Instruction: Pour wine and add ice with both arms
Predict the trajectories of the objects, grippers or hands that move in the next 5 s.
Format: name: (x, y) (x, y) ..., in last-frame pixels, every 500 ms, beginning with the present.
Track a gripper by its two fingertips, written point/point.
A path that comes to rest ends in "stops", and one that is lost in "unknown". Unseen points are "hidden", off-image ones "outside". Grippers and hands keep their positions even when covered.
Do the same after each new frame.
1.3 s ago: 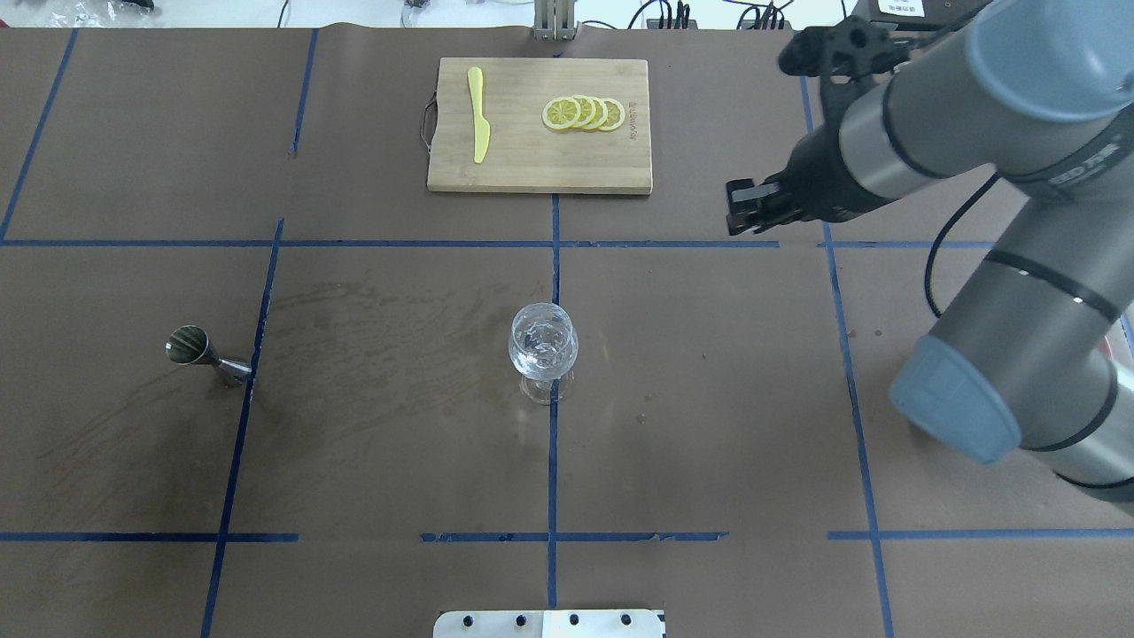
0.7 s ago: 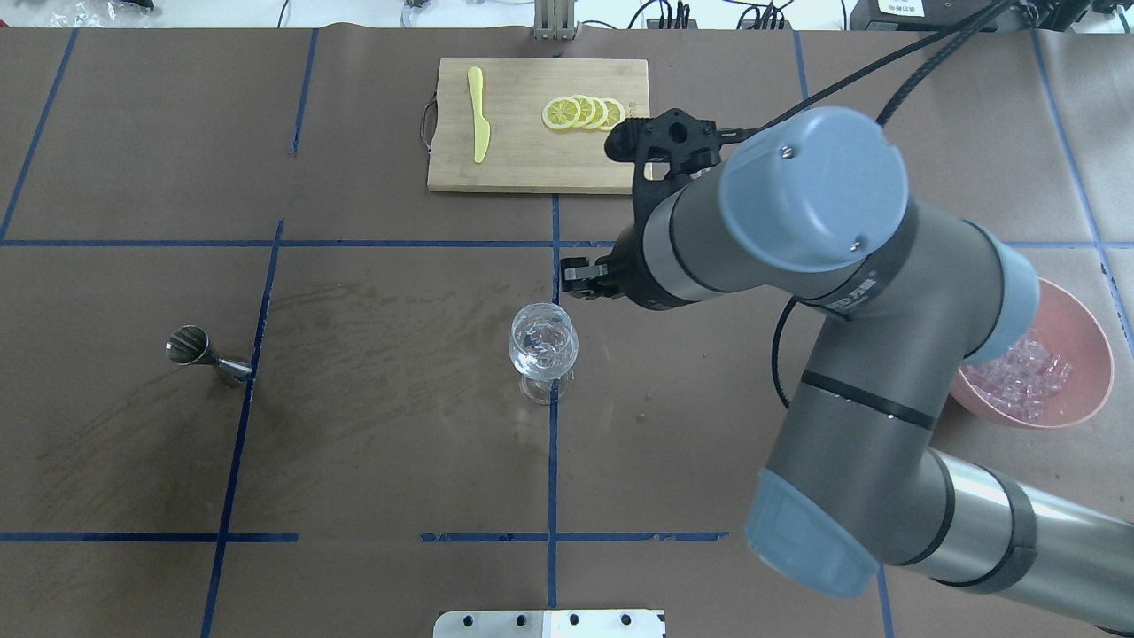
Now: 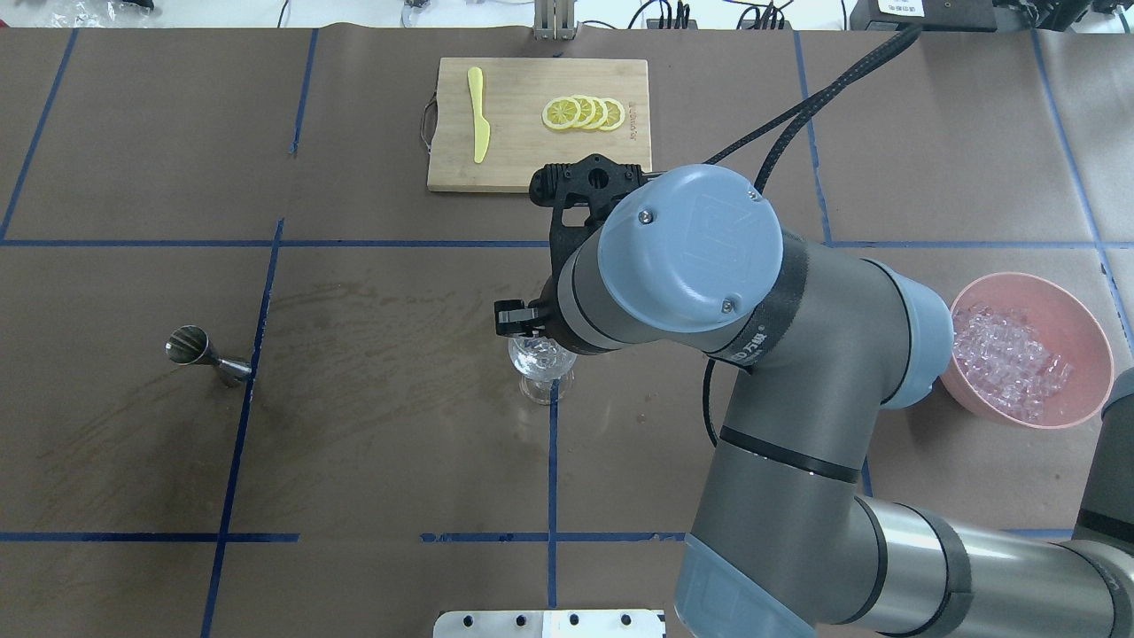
robot's right gripper: (541, 328)/(562, 326) (541, 327)/(562, 325) (521, 330)/(579, 326) (550, 298)/(634, 292) (720, 229)/(797, 211) (951, 195)/(1017, 163) outside outside outside stops

